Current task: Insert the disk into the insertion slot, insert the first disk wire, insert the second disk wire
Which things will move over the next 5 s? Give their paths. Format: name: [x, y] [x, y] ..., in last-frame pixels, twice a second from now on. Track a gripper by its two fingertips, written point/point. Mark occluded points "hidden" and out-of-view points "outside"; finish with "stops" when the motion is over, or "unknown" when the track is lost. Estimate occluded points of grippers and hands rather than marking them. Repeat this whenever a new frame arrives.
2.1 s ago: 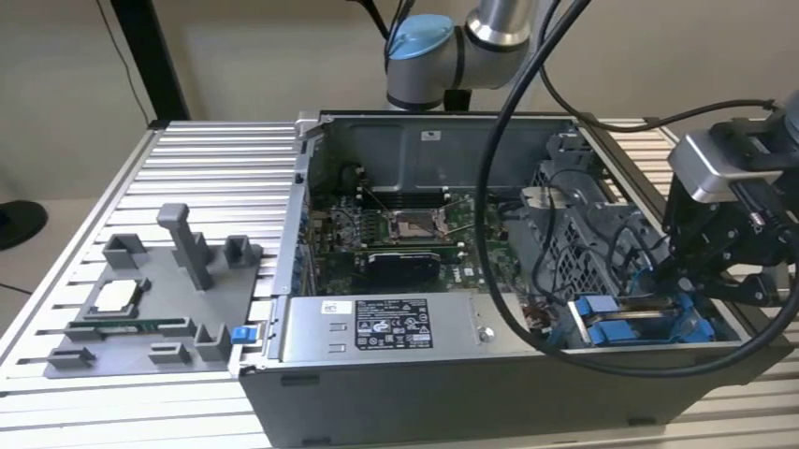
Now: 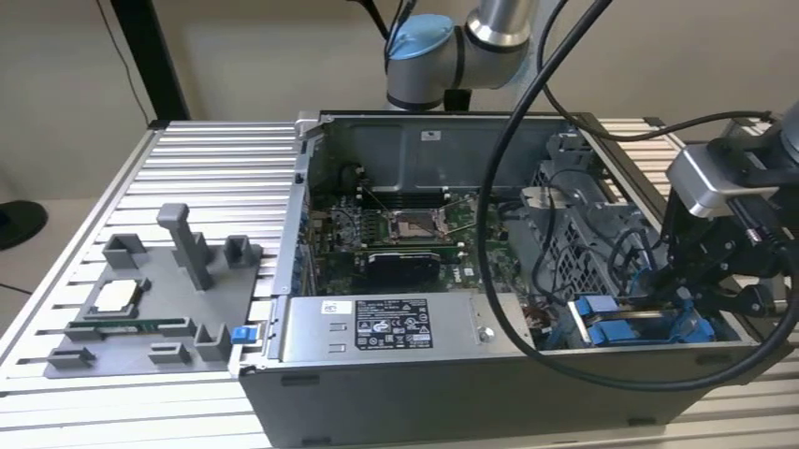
gripper: [665, 292]/[665, 292] [664, 291]/[664, 291] [663, 291]/[663, 291] [662, 291]/[662, 291] [661, 291]/[661, 291] [659, 293]/[659, 293] [646, 251]/[688, 332] [649, 246]/[691, 327] [654, 238]/[698, 320] [657, 233]/[702, 316] [658, 232]/[703, 315]

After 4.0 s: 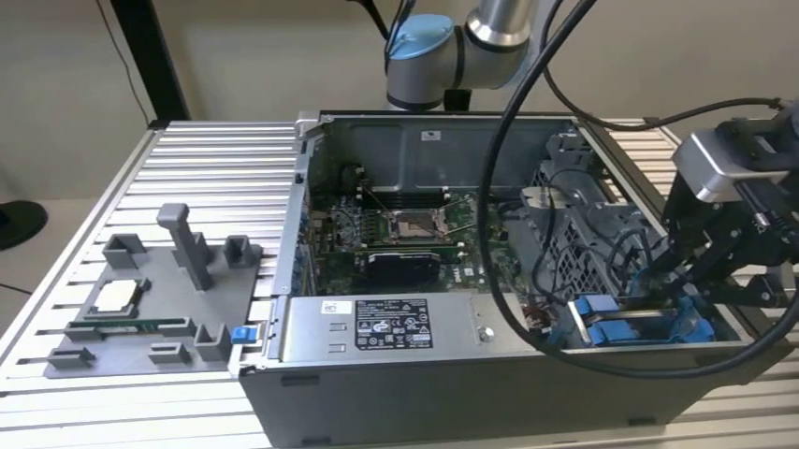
gripper: [654, 238]/[698, 320] [657, 233]/[702, 316] [658, 232]/[703, 315] [658, 232]/[703, 315] [658, 232]/[703, 314] [660, 228]/[706, 311] [663, 224]/[709, 308] [663, 223]/[710, 307] [665, 223]/[713, 306] [673, 212]/[723, 296] [685, 211]/[737, 295]

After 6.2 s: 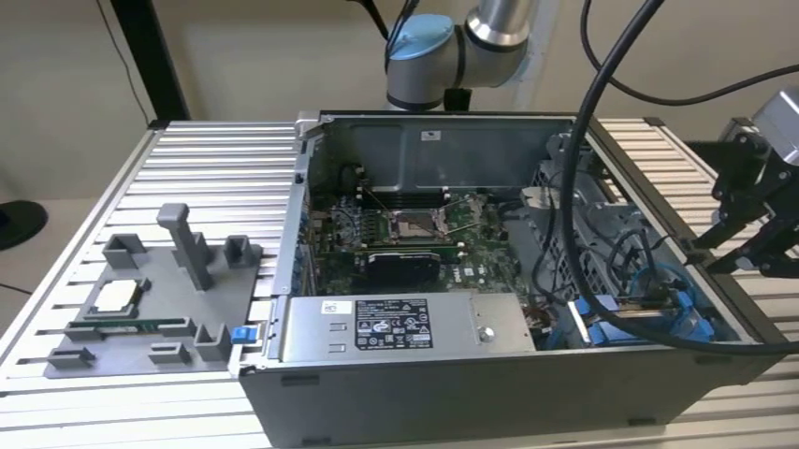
gripper: [701, 210]/[751, 294] [700, 210]/[748, 294] [708, 254]/[708, 254] [704, 252]/[704, 252] [702, 249]/[702, 249] [702, 248]/[702, 248] [702, 249]/[702, 249] [694, 202]/[734, 287] [694, 203]/[734, 288] [696, 205]/[737, 291] [697, 208]/[739, 294]

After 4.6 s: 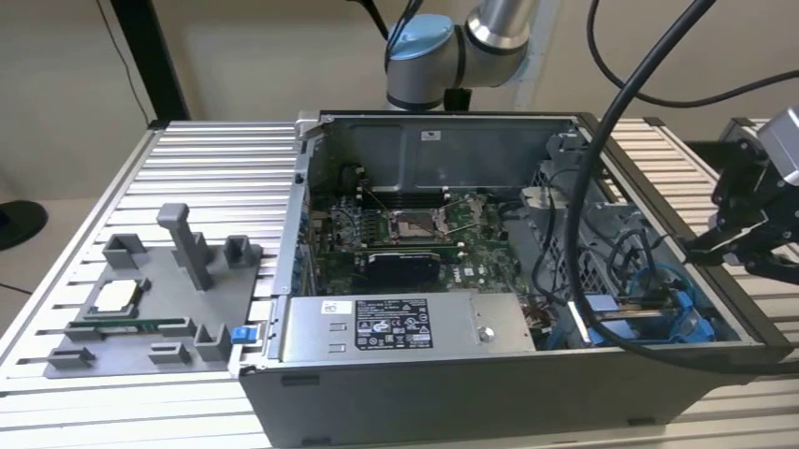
dark disk cable with connector: [643, 257] [644, 258] [644, 258] [644, 258] [640, 258] [634, 258] [627, 257] [621, 257] [615, 257] stops
gripper: [696, 206]/[737, 292] [698, 208]/[739, 295] [706, 256]/[706, 256] [705, 257]/[705, 257] [700, 254]/[700, 254] [685, 254]/[685, 254] [671, 251]/[671, 251] [652, 252]/[652, 252] [647, 260]/[647, 260] [644, 267]/[644, 267] [651, 267]/[651, 267]

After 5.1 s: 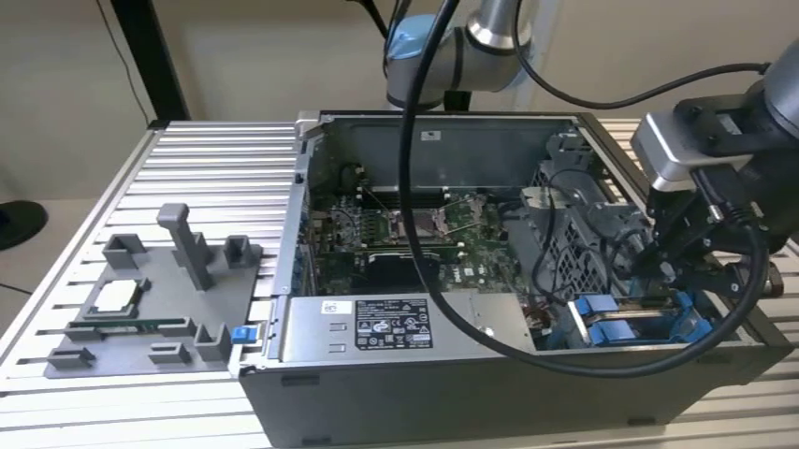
gripper: [650, 268]/[650, 268] [646, 271]/[646, 271] [642, 277]/[642, 277] [640, 283]/[640, 283] [646, 284]/[646, 284] [648, 284]/[648, 284] [650, 288]/[650, 288] stops

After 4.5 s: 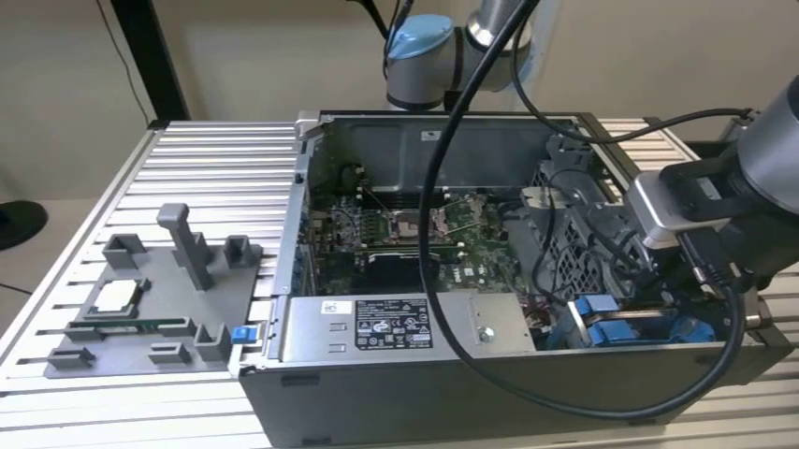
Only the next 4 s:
gripper: [653, 293]/[653, 293] [653, 293]/[653, 293] [653, 293]/[653, 293] [652, 293]/[652, 293] [651, 292]/[651, 292] [651, 292]/[651, 292] [650, 294]/[650, 294] [637, 252]/[675, 333] [644, 238]/[687, 324]

